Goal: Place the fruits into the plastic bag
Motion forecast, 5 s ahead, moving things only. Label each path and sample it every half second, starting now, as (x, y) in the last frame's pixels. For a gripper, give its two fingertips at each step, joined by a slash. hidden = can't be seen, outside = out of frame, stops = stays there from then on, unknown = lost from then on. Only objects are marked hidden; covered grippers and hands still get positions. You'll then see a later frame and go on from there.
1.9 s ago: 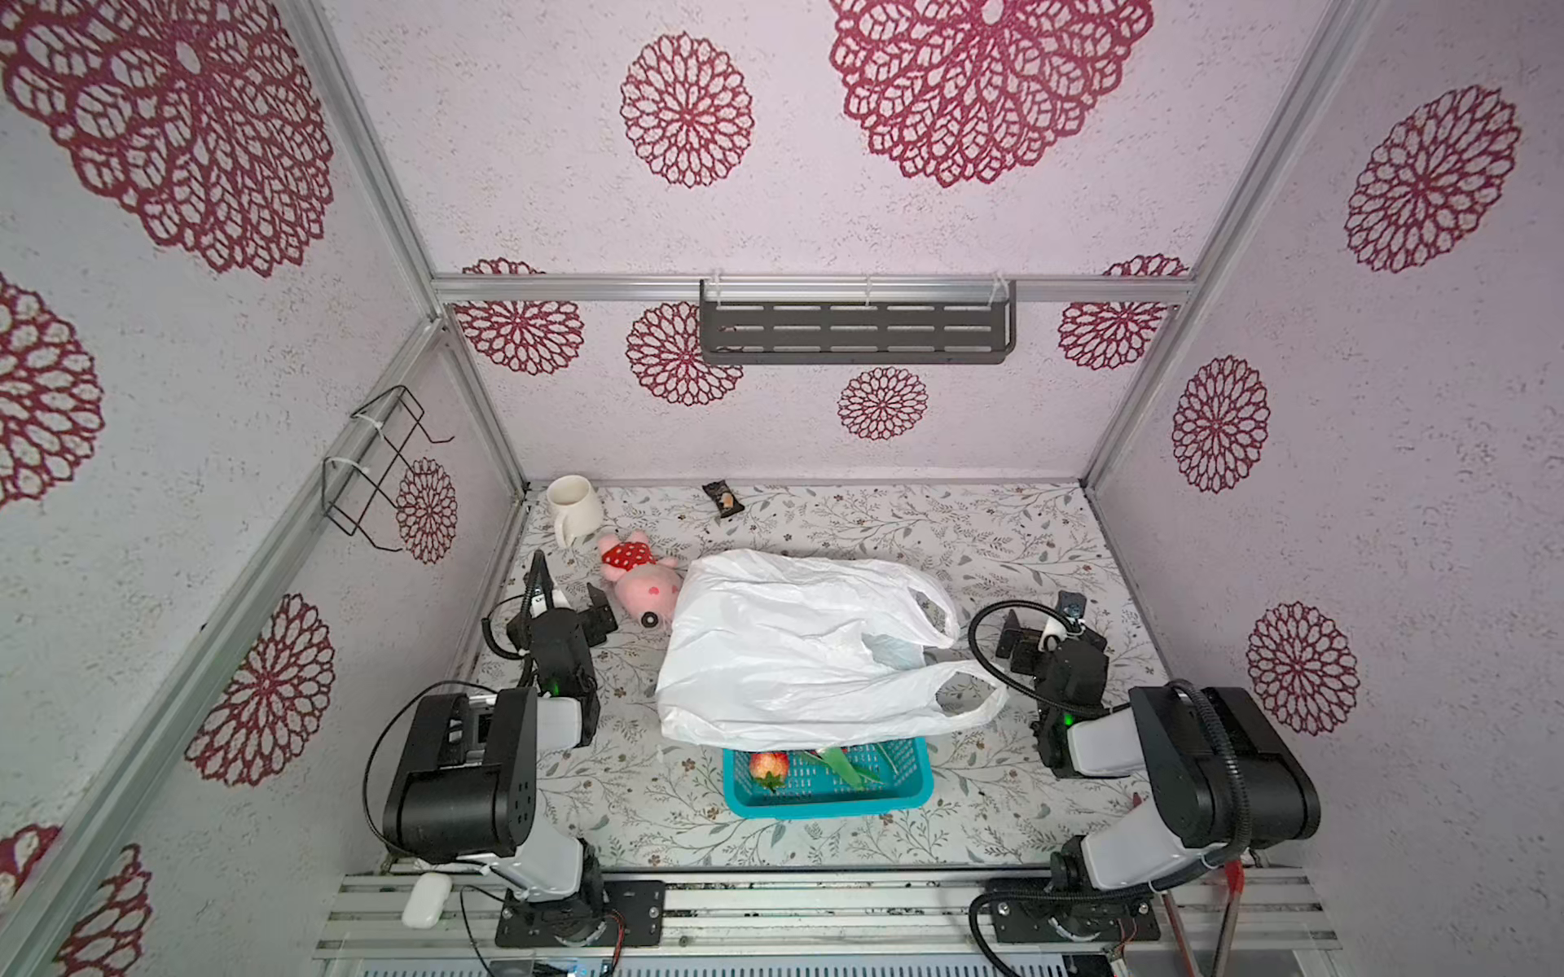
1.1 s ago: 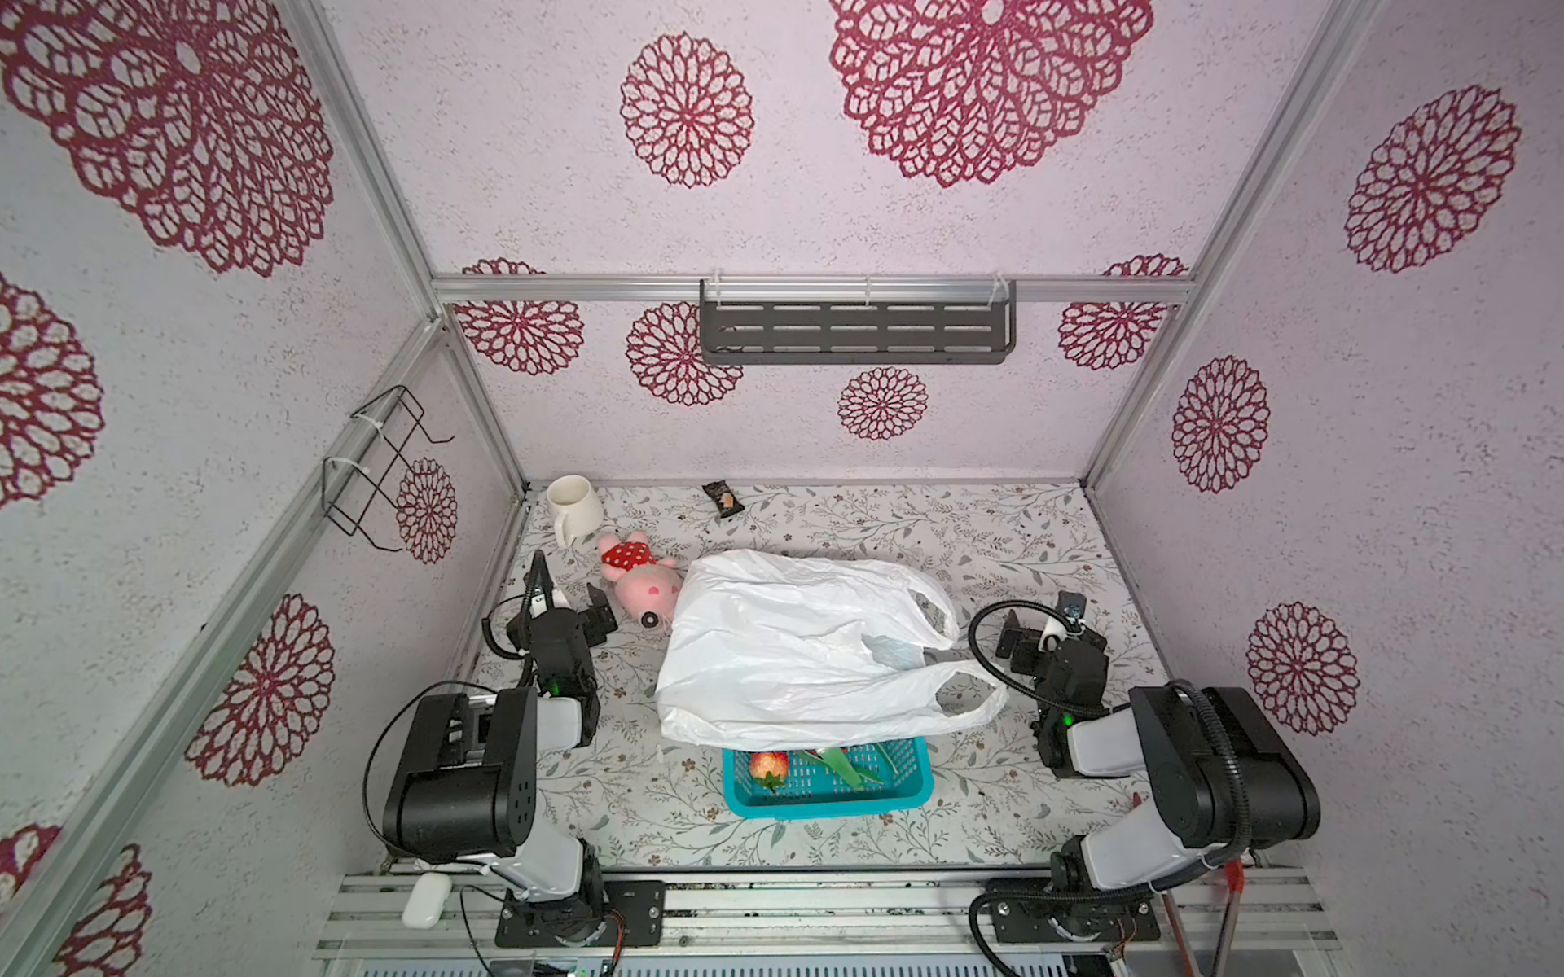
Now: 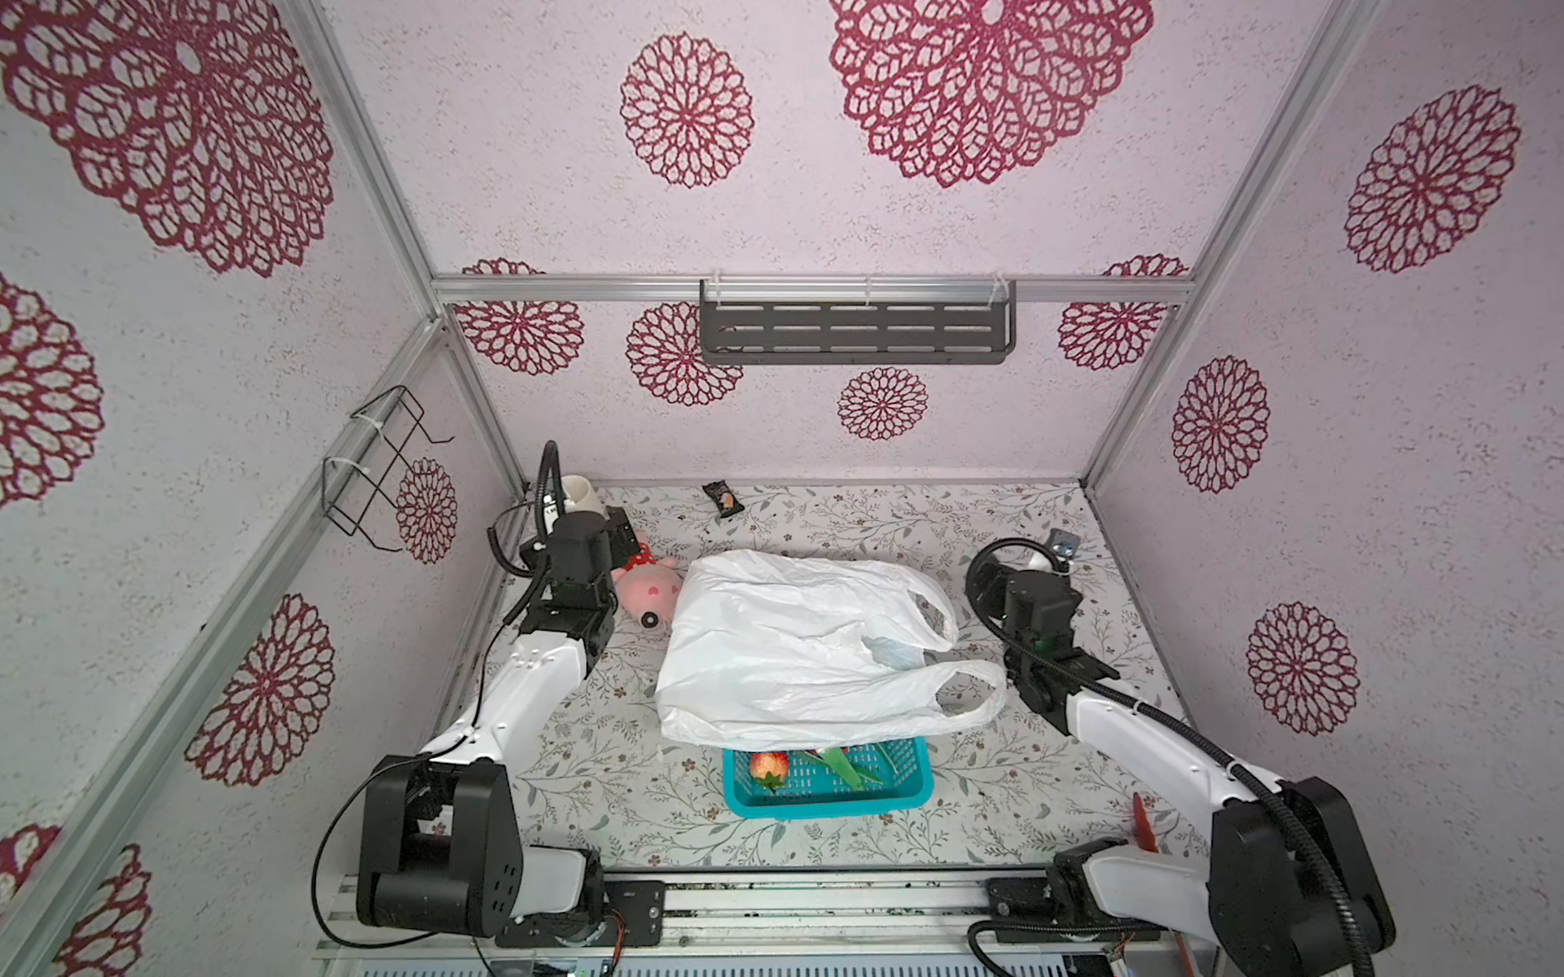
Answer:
white plastic bag: (806, 650) (802, 657) (800, 659) (798, 660) (797, 662) (797, 659) (797, 655) (797, 652) (786, 654) (779, 652) (774, 648)
robot's left gripper: (546, 536)/(608, 511) (715, 528)/(782, 525) (824, 542)/(889, 564) (840, 580)/(901, 616) (817, 638)/(864, 667) (807, 646)/(808, 646) (798, 603)/(799, 603) (795, 584)/(797, 584) (792, 580)/(794, 580) (777, 552)/(825, 556) (772, 572)/(831, 572)
robot's right gripper: (990, 557)/(1049, 581) (914, 622)/(974, 639) (918, 585)/(981, 599) (961, 589)/(1024, 605) (959, 595)/(1021, 609) (955, 595)/(1017, 608) (905, 576)/(955, 575) (843, 615)/(876, 600) (818, 638)/(819, 637) (810, 630)/(811, 629) (806, 623)/(807, 623)

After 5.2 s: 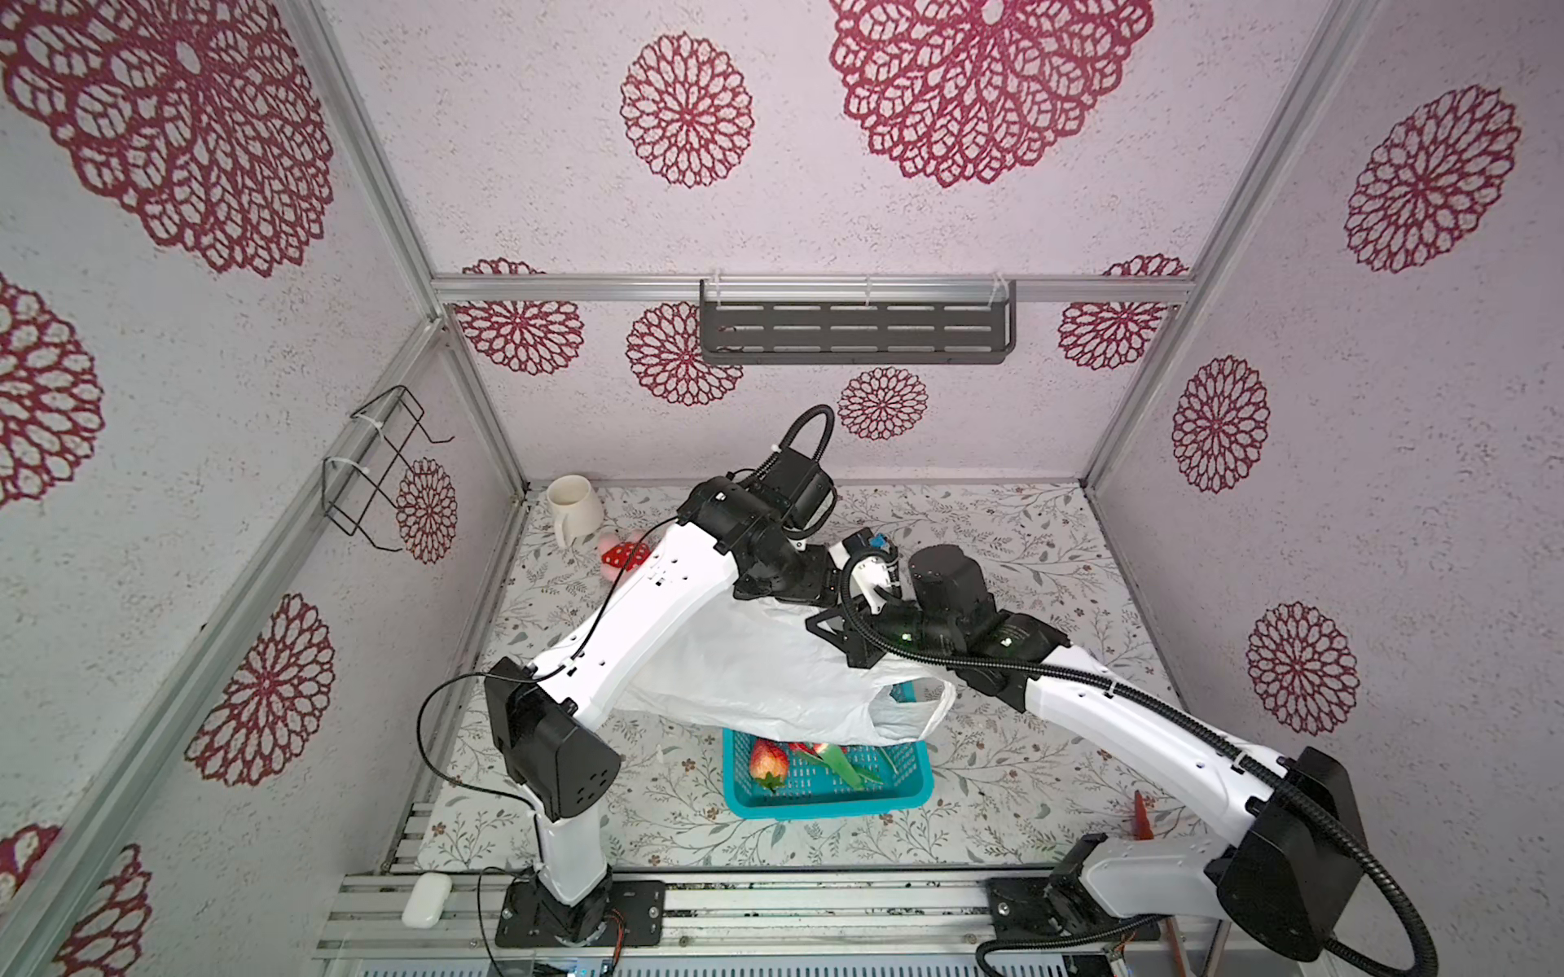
white plastic bag: (772, 647) (772, 647) (777, 627) (772, 596) (757, 583) (750, 583) (750, 602) stops
teal plastic basket: (824, 711) (824, 711) (824, 710) (824, 707) (829, 702) (844, 692) (892, 664) stops
red dragon fruit: (811, 730) (811, 730) (811, 730) (811, 728) (817, 723) (832, 716) (877, 689) stops
beige pear: hidden hidden hidden (865, 706) (870, 703) (883, 695) (931, 684) stops
bright green round fruit: hidden hidden hidden hidden (837, 669) (849, 663) (904, 647) (904, 647) hidden hidden hidden
red-yellow strawberry: (767, 767) (767, 767) (767, 767) (767, 767) (774, 764) (790, 755) (831, 718) stops
dark green avocado: hidden hidden hidden hidden (862, 642) (874, 634) (934, 620) hidden hidden hidden hidden
robot's left gripper: (776, 593)/(836, 598) (802, 622)/(803, 623) (748, 558)/(749, 558) (723, 529)/(723, 529) (699, 505)/(700, 504) (698, 517)/(698, 516) (705, 537)/(705, 537) stops
robot's right gripper: (807, 624)/(808, 623) (812, 623)/(813, 622) (852, 586)/(891, 568) (915, 552)/(957, 547) (868, 660)/(907, 660) (906, 650)/(947, 660) (970, 607)/(1016, 625) (873, 636)/(926, 631) (852, 681)/(905, 668) (839, 673)/(893, 657) (837, 670)/(885, 655)

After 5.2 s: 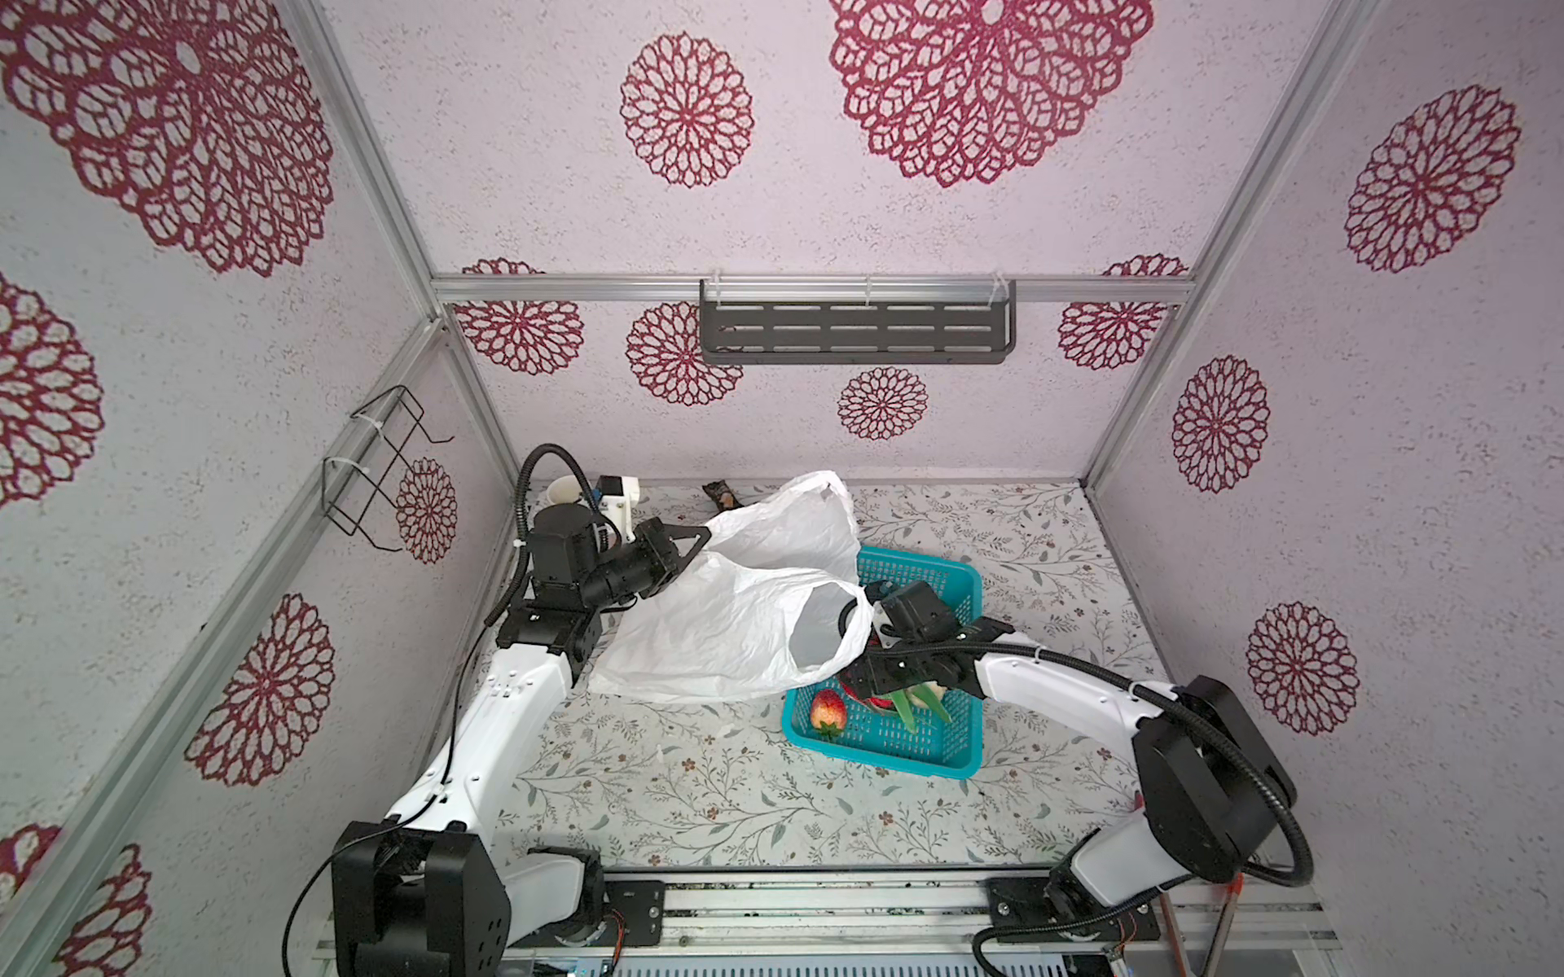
white plastic bag: (740, 601) (749, 599) (754, 609) (783, 613) (766, 624) (753, 637) (797, 630) (802, 632) (791, 639) (780, 619) (780, 615)
teal plastic basket: (889, 662) (889, 662) (889, 662) (889, 662) (889, 662) (899, 663) (943, 668) stops
red dragon fruit: (885, 684) (917, 639) (865, 611) (830, 588) hidden hidden (850, 603) (827, 613) (798, 623) (773, 615) (767, 618)
beige pear: (926, 686) (926, 686) (926, 686) (926, 686) (926, 686) (935, 686) (977, 690) stops
bright green round fruit: hidden hidden (907, 650) (907, 650) (907, 650) (914, 651) (957, 650) (970, 650) stops
red-yellow strawberry: (828, 713) (828, 713) (828, 713) (828, 713) (828, 713) (837, 716) (876, 714) (888, 713) stops
robot's left gripper: (709, 534)/(710, 533) (711, 533)/(711, 532) (727, 539)/(728, 539) (757, 548)/(758, 548) (764, 545)/(764, 544) (761, 555)/(762, 554) (755, 560)/(755, 560) (744, 587)/(744, 587) (743, 584)/(743, 584) (728, 582)/(728, 582) (721, 577)/(722, 577)
robot's right gripper: (846, 675)/(894, 662) (893, 626)/(939, 621) (837, 609)/(875, 593) (792, 582)/(831, 568) (745, 595)/(784, 582) (726, 611)/(766, 603) (805, 595)/(853, 588) (775, 608)/(821, 591) (744, 622)/(789, 606) (744, 597)/(794, 578) (811, 634)/(858, 614)

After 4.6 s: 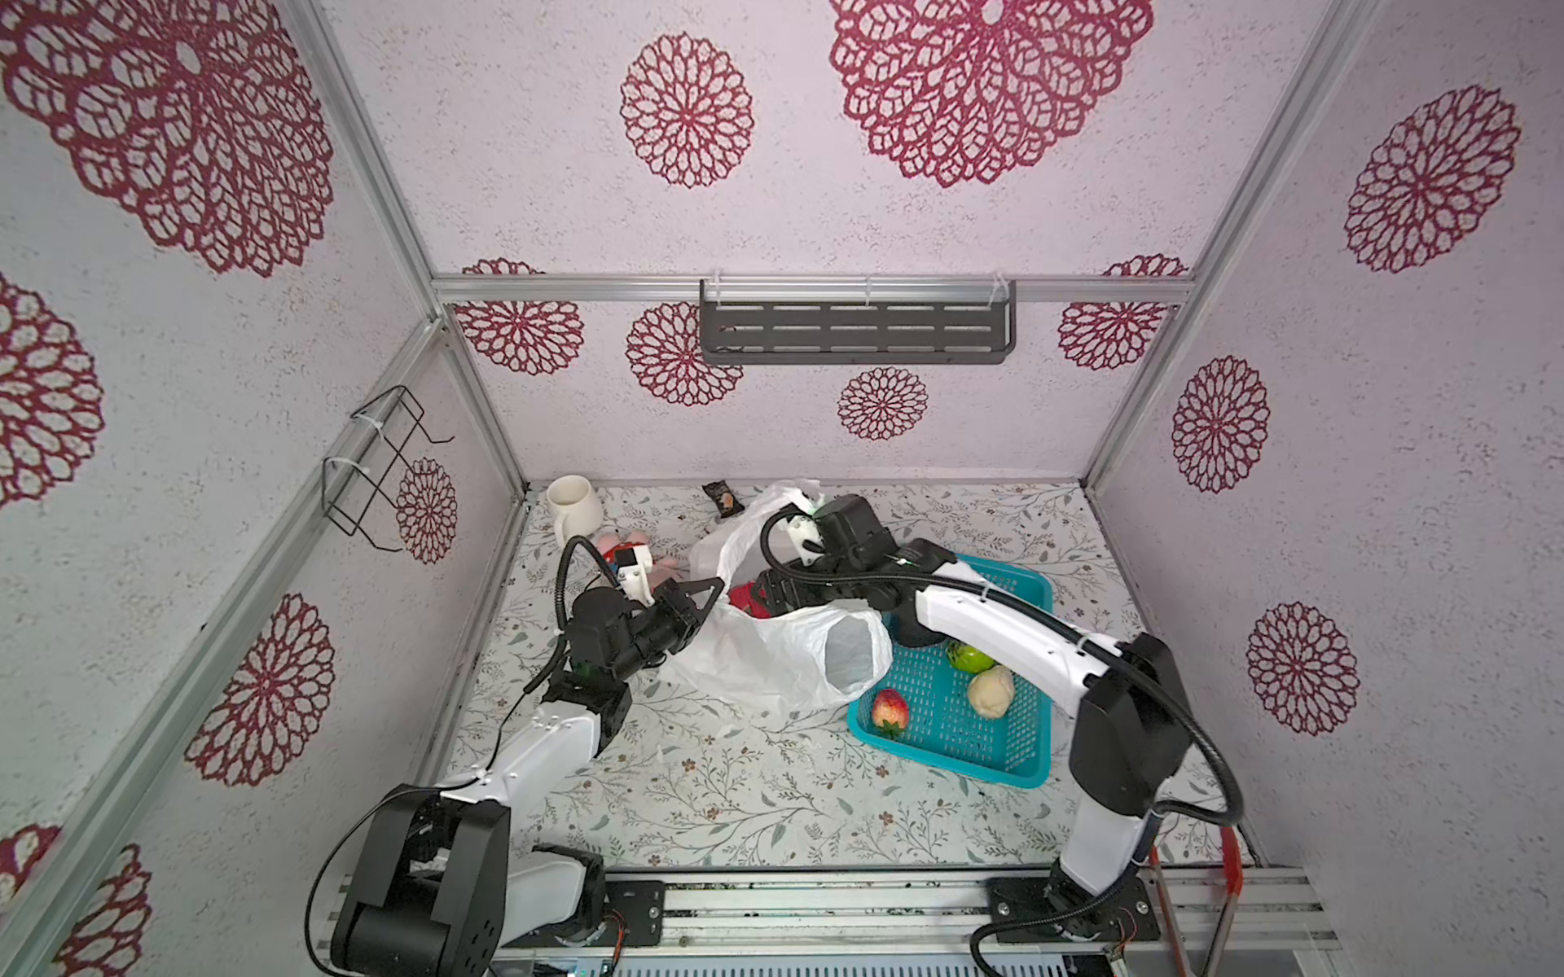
white plastic bag: (777, 613) (781, 615) (787, 613) (809, 591) stops
beige pear: (990, 691) (990, 691) (990, 691) (990, 691) (990, 691) (989, 692) (988, 693) (980, 693) (976, 688) (943, 593) (856, 595)
robot's left gripper: (721, 584)/(722, 583) (726, 577)/(727, 577) (755, 576)/(756, 575) (762, 564)/(762, 564) stops
robot's right gripper: (754, 592)/(803, 572) (817, 634)/(864, 616) (815, 683)/(854, 661) (908, 618)/(959, 612) (922, 612)/(978, 618) (924, 555)/(979, 572) (966, 649)/(1021, 672) (958, 677)/(1006, 695) (956, 686)/(994, 701) (935, 573)/(966, 582) (817, 606)/(843, 604)

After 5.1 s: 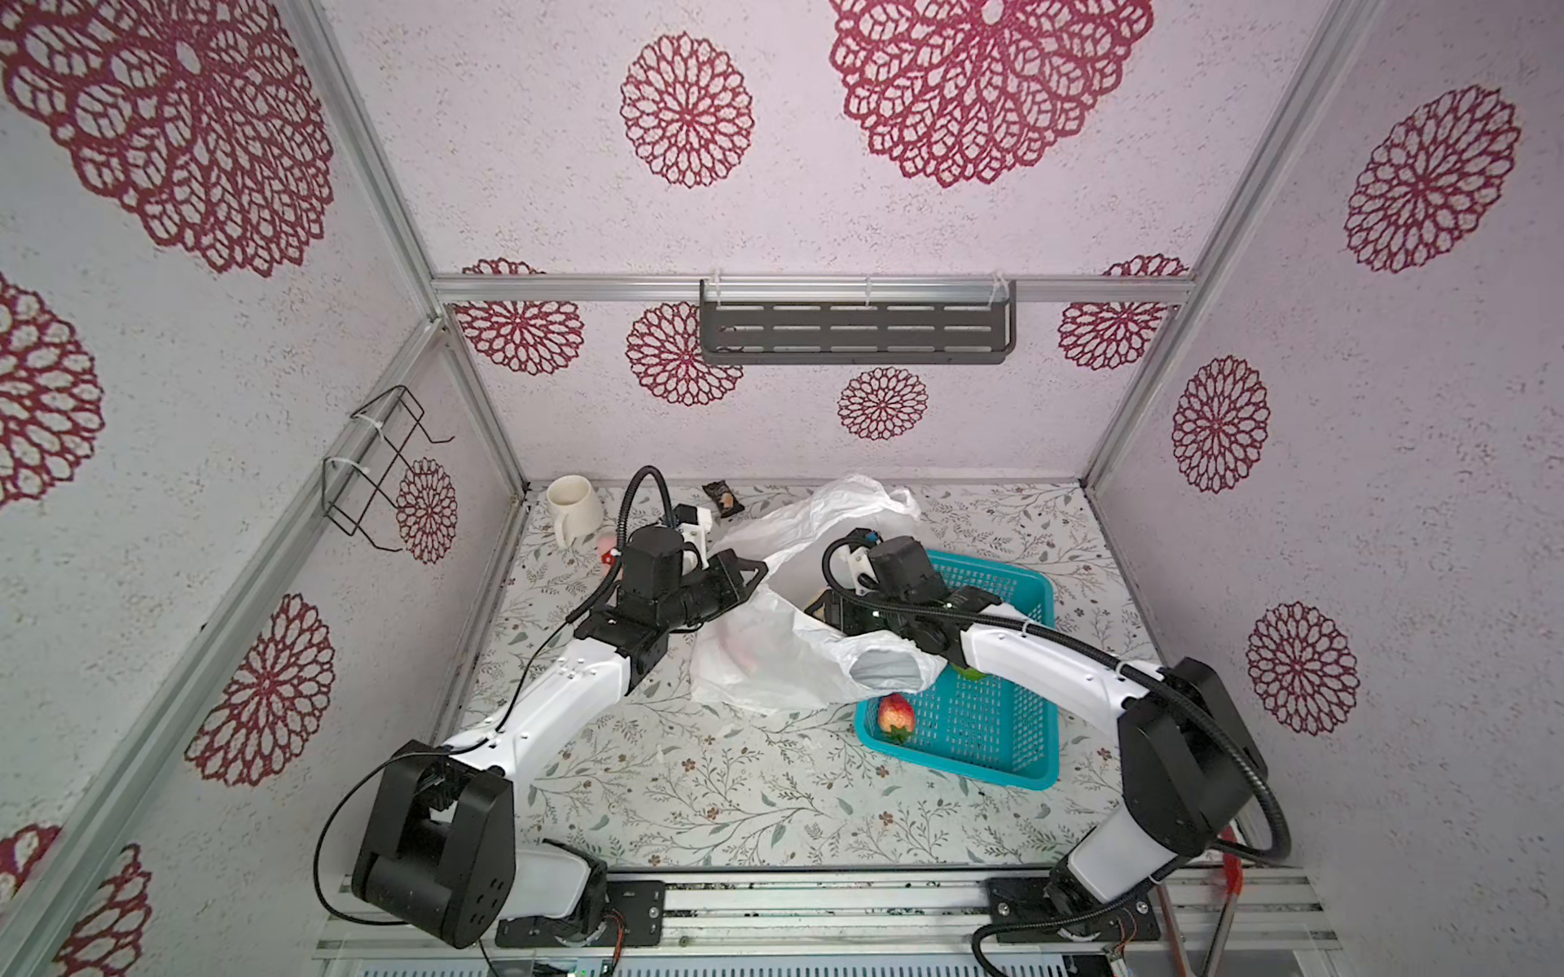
bright green round fruit: (973, 657) (973, 657) (973, 657) (973, 657) (973, 657) (973, 655) (934, 586) (838, 599) (814, 611) stops
robot's right gripper: (809, 613)/(837, 613) (798, 601)/(849, 602) (848, 585)/(901, 578) (946, 603)/(1003, 625) (951, 645)/(1006, 673) (955, 652)/(993, 671) (912, 593)/(948, 599) (801, 620)/(833, 615) (795, 616)/(842, 614) (803, 593)/(854, 587) (830, 613)/(881, 604)

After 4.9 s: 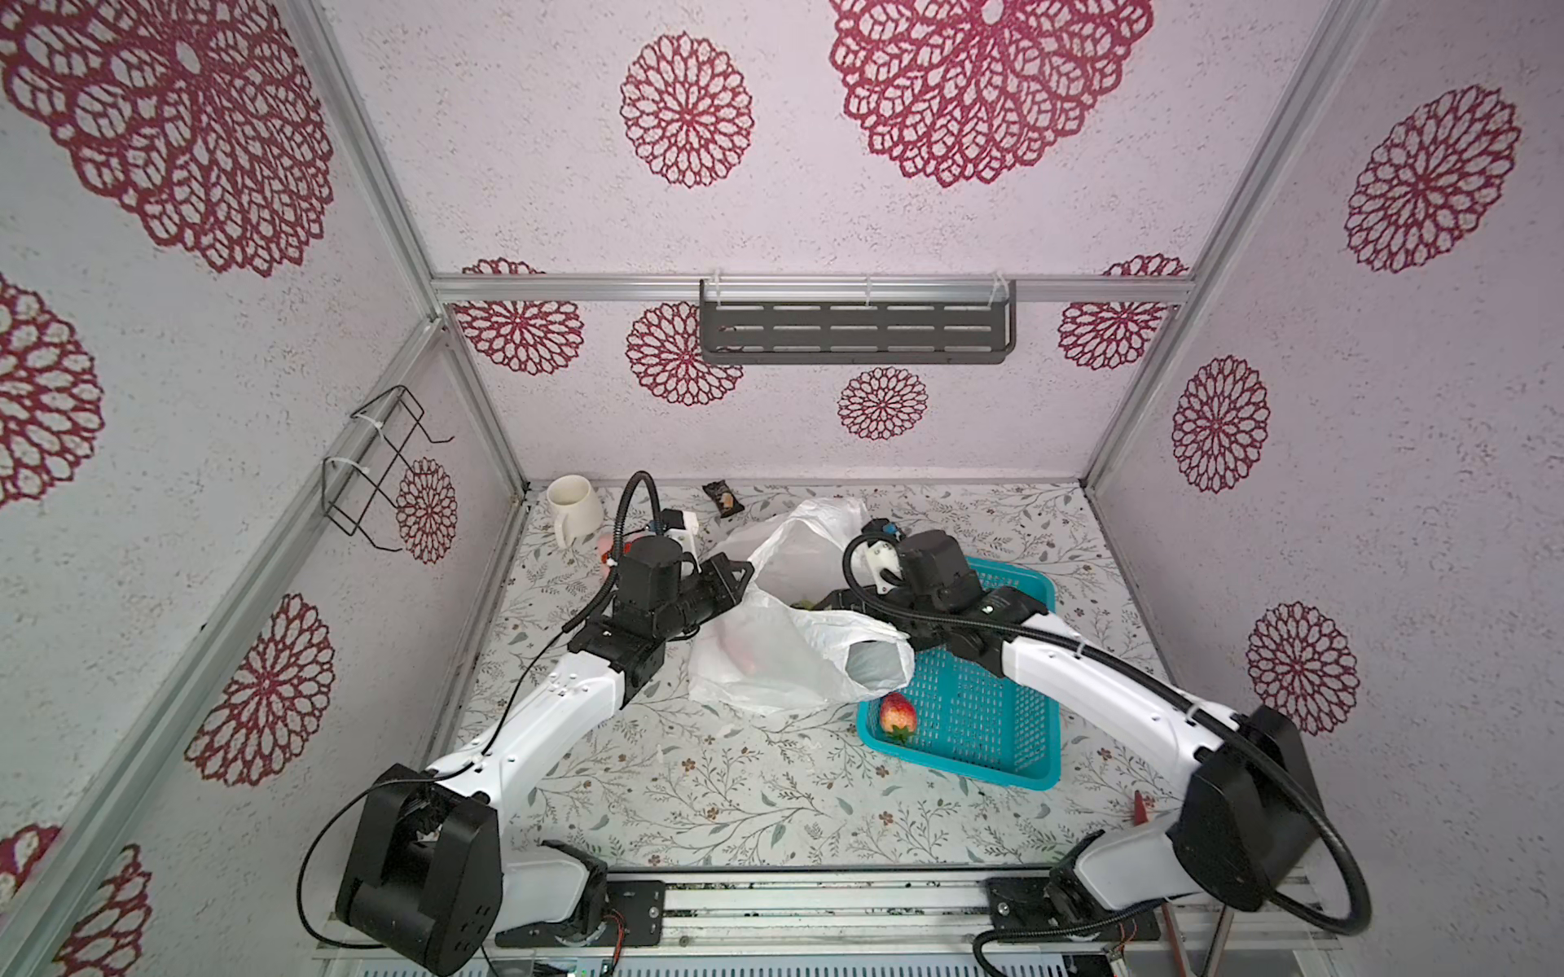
blackish round fruit: hidden (926, 630) (926, 630) (926, 630) (927, 630) (928, 628) (933, 628) (907, 612) (848, 613) (824, 613) hidden
robot's right gripper: (815, 611)/(865, 602) (964, 582)/(1023, 605) (918, 617)/(964, 651) (902, 615)/(945, 647) (909, 641)/(955, 665) (923, 641)/(961, 659) (930, 641)/(969, 657) (908, 601)/(943, 607) (807, 635)/(837, 630) (800, 634)/(848, 626) (851, 606)/(901, 602)

